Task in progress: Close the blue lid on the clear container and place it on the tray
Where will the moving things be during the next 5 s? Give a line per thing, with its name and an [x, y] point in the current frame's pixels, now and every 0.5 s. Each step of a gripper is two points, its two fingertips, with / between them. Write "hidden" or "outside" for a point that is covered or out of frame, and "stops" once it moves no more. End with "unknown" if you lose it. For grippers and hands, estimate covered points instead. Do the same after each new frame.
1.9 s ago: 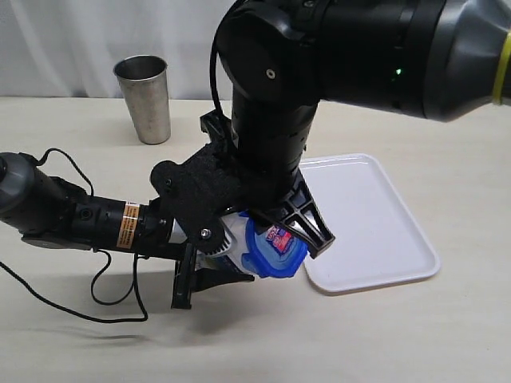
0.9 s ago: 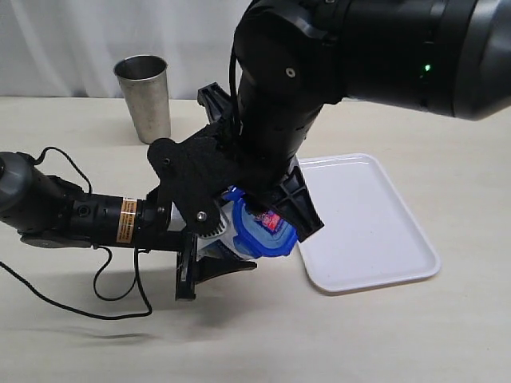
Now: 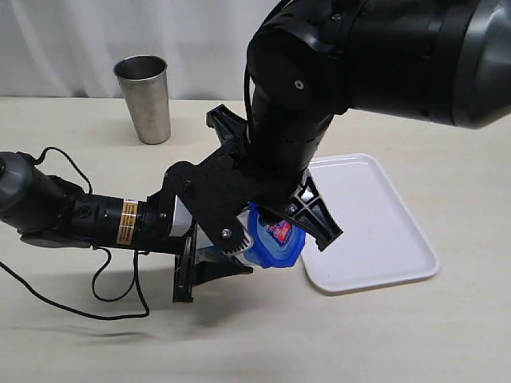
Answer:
clear plastic container: [237, 243] [237, 243] [238, 250] [239, 256] [239, 243] [240, 226] [243, 216] [239, 206] [239, 203] [239, 204] [240, 207]
blue lid: [275, 235] [275, 235] [277, 246] [279, 256] [269, 237] [260, 214] [259, 195] [245, 162] [244, 158] [244, 159] [245, 162]
robot's left gripper: [257, 213]/[257, 269] [257, 213]/[256, 270] [254, 214]/[253, 272] [254, 220]/[249, 279] [257, 217]/[253, 277] [264, 204]/[266, 262] [260, 193]/[268, 245] [250, 171]/[269, 213] [249, 171]/[269, 211] [249, 171]/[269, 211] [251, 176]/[269, 217]
robot's right gripper: [263, 227]/[243, 204] [264, 231]/[244, 210] [268, 233]/[250, 216] [275, 245]/[256, 229] [263, 234]/[248, 212] [229, 172]/[228, 132] [276, 77]/[278, 72] [366, 5]/[371, 1] outside outside outside

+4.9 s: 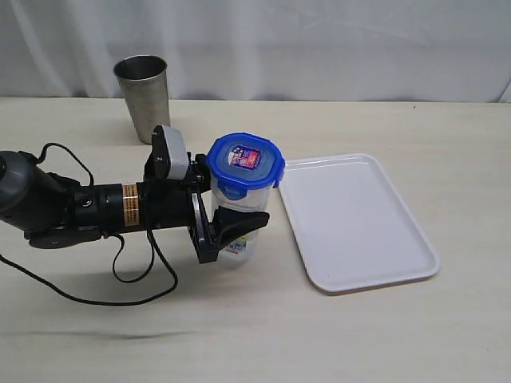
clear plastic container: [240, 207] [240, 207] [240, 207] [240, 207] [240, 207] [240, 207] [240, 207] [240, 207] [240, 207] [240, 207] [252, 179]
blue lid: [245, 162] [245, 162] [245, 162] [245, 162] [245, 162] [245, 162] [245, 162] [245, 162] [245, 162] [245, 162] [254, 136]
robot's left gripper: [251, 175]/[269, 216] [251, 176]/[269, 217] [251, 176]/[269, 217] [251, 176]/[269, 217] [251, 176]/[269, 217] [251, 176]/[269, 217] [252, 176]/[269, 217] [252, 176]/[269, 217] [252, 176]/[269, 217] [252, 176]/[269, 217] [255, 156]/[275, 195]

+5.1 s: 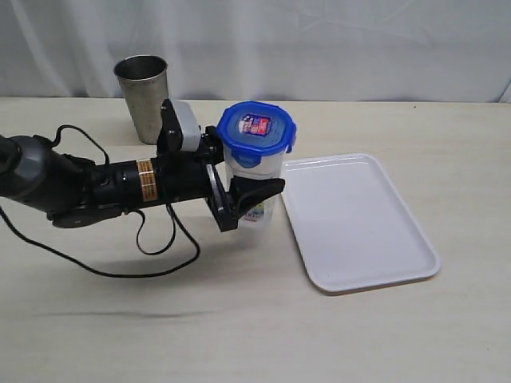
clear plastic container: [255, 172] [313, 128] [294, 133] [282, 138] [301, 143] [344, 160] [374, 161] [377, 157] [370, 171] [368, 169] [366, 168]
blue lid: [256, 129] [343, 109] [326, 151] [316, 186] [334, 188] [377, 172] [397, 139] [385, 115] [378, 133] [376, 130] [375, 128]
robot's left gripper: [265, 144]/[287, 183] [315, 102]/[329, 152] [288, 129]/[254, 167] [310, 136]/[272, 172] [320, 140]/[280, 174] [328, 136]/[297, 178] [384, 109]/[406, 160] [372, 137]/[407, 167] [371, 147]/[404, 179] [362, 147]/[396, 176] [360, 147]/[397, 179]

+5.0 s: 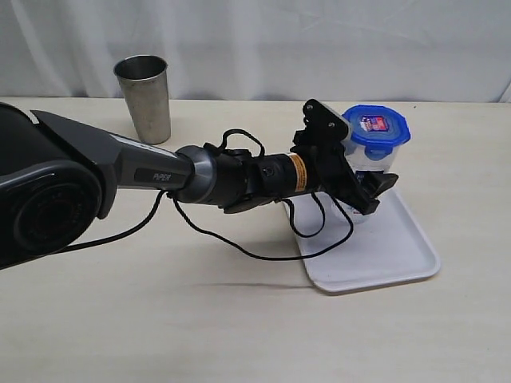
robot's left gripper: [360, 147]/[397, 179] [344, 159]/[383, 198] [344, 149]/[383, 190] [329, 152]/[368, 195] [310, 142]/[331, 163] [288, 126]/[288, 126] [226, 106]/[226, 106] [61, 61]/[61, 61] outside outside outside

